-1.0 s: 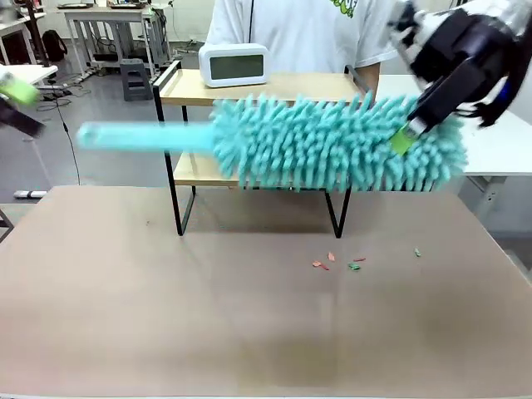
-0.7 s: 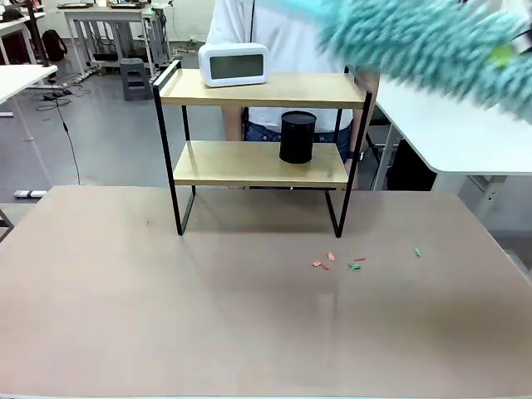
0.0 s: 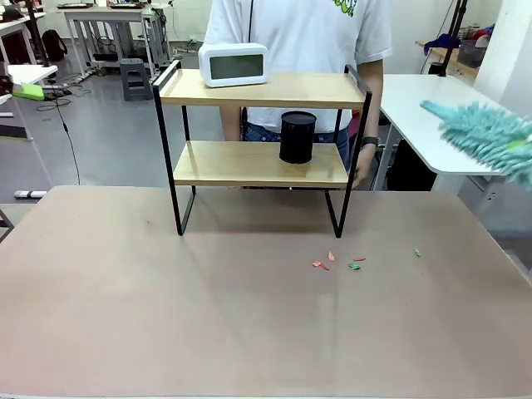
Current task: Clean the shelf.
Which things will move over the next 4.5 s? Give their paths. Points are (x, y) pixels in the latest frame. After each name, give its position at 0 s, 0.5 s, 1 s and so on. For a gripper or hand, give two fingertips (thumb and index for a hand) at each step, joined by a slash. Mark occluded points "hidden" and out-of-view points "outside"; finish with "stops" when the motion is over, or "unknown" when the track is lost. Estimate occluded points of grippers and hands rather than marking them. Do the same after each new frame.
turquoise microfiber duster: (490, 140) (487, 152) (487, 150) (483, 149) (450, 131) (373, 87) (296, 44) (272, 39) stops
hand on the left: (239, 181)/(236, 191) (235, 180)/(233, 190) (235, 180)/(233, 190) (235, 180)/(232, 190) (234, 180)/(232, 190) outside outside outside outside (209, 179)/(206, 190)
hand on the right: (354, 176)/(352, 187) (427, 160)/(437, 169) (456, 125)/(457, 129) (445, 122)/(433, 131) (442, 121)/(431, 130) outside outside outside outside outside
robot's left gripper: (41, 96)/(26, 132) (28, 91)/(15, 128) (30, 92)/(16, 128) (30, 92)/(16, 128) (30, 92)/(16, 128) (59, 89)/(58, 131) (153, 138)/(162, 180) (140, 122)/(151, 166) (142, 126)/(152, 170) (141, 126)/(152, 170)
robot's right gripper: (510, 158)/(508, 151) (499, 167)/(496, 161) (502, 166)/(500, 159) (506, 173)/(498, 150) (509, 175)/(500, 149) (503, 173)/(496, 132) (404, 134)/(420, 81) (435, 136)/(449, 85) stops

